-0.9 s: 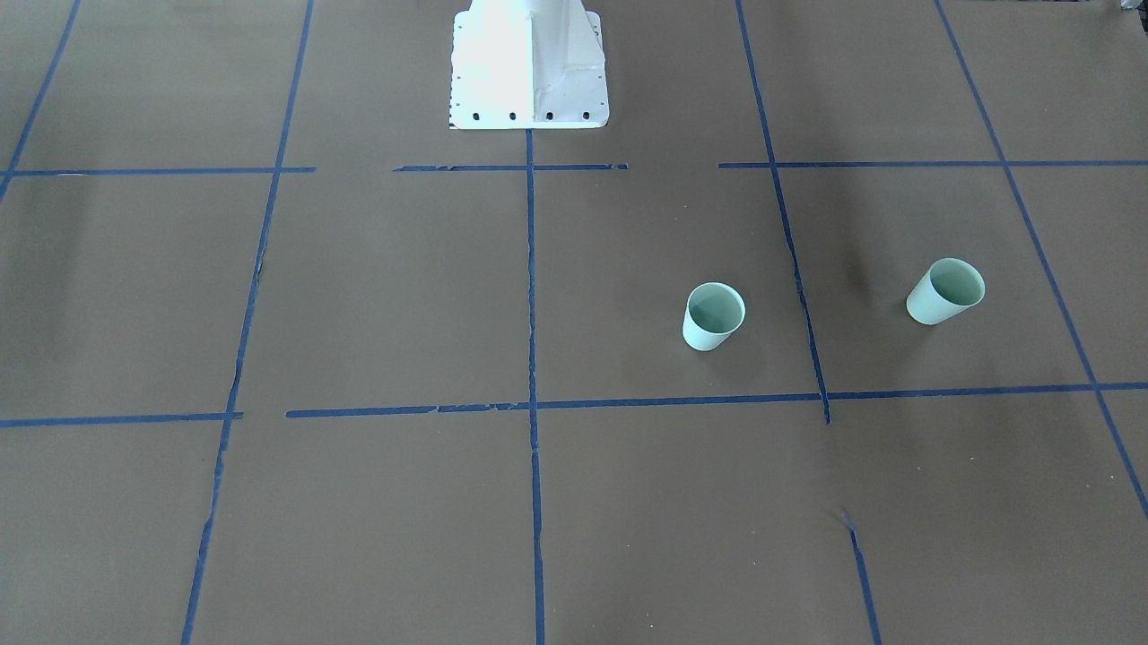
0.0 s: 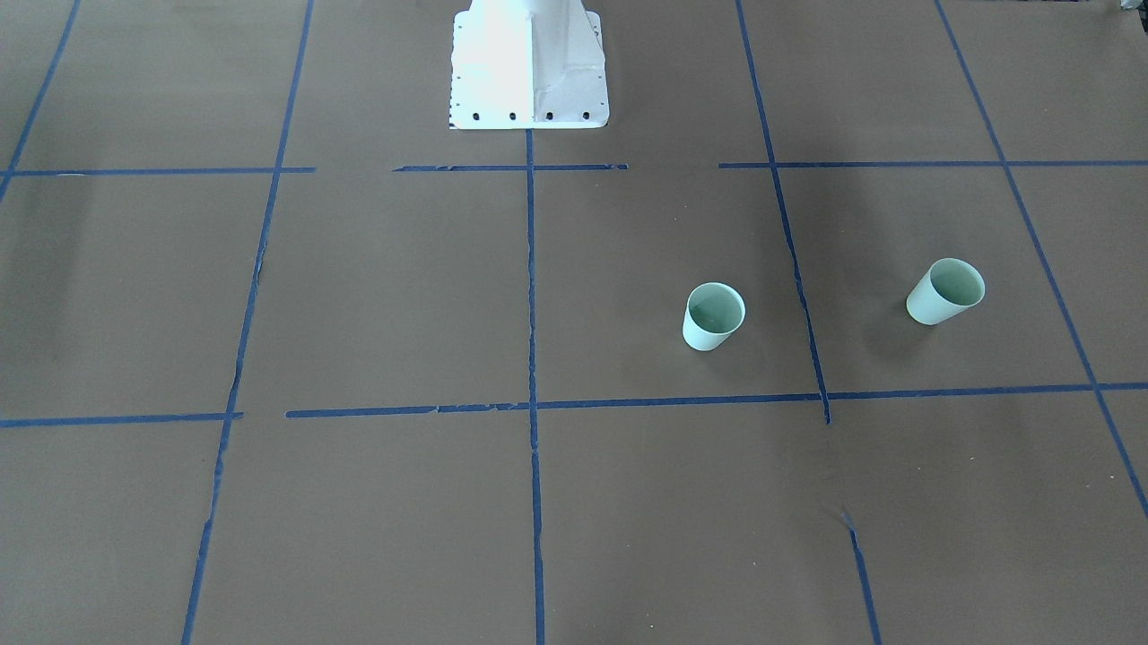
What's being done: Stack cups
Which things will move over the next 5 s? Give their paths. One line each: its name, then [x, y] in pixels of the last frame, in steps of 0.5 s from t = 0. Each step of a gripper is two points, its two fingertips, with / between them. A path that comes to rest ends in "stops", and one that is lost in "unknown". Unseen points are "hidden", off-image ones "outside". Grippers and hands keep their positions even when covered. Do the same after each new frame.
mint green cup: [945, 290] [945, 290] [945, 290] [945, 290] [945, 290] [961, 271] [972, 252] [869, 242] [769, 250] [753, 267] [738, 284]
robot's left gripper: outside [1120, 267]/[1060, 269] [1047, 274]/[990, 277] [1011, 278]/[955, 280] [987, 282]/[940, 282] [956, 281]/[953, 281] [1003, 250]/[1000, 251] [942, 234]/[940, 235] [783, 249]/[781, 250] [761, 271]/[759, 272] [756, 283]/[754, 284]

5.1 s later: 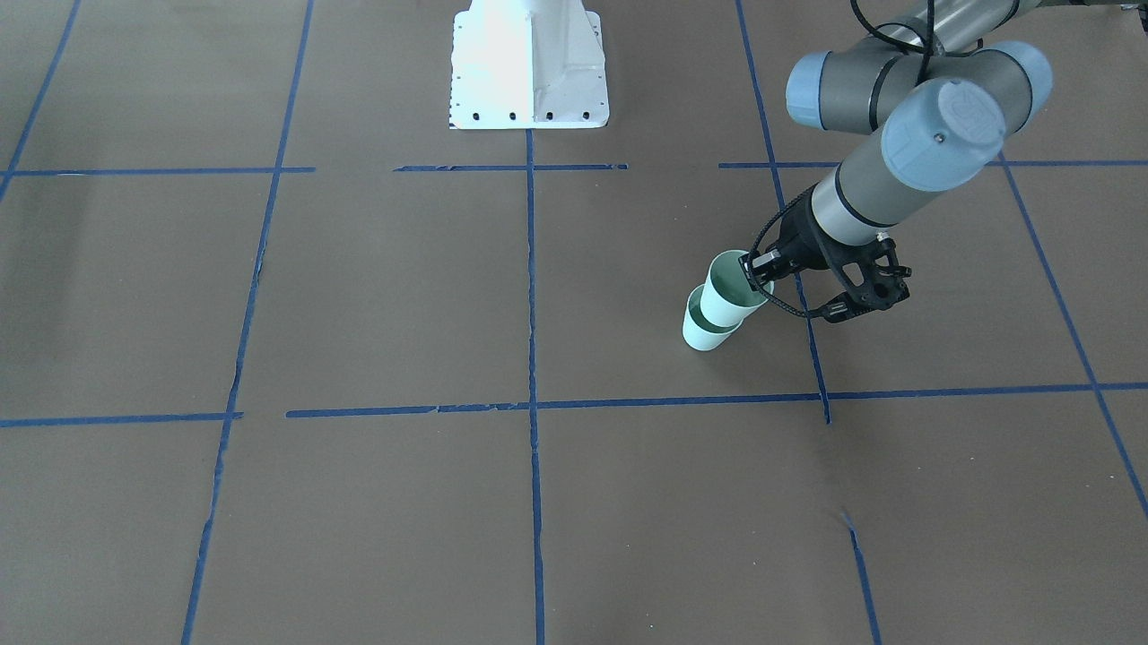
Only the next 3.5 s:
mint green cup: [734, 288] [719, 307] stops
robot's left gripper: [752, 284]/[750, 284] [756, 282]/[732, 288] [830, 276]/[769, 284] [1048, 289]/[978, 288] outside outside outside outside

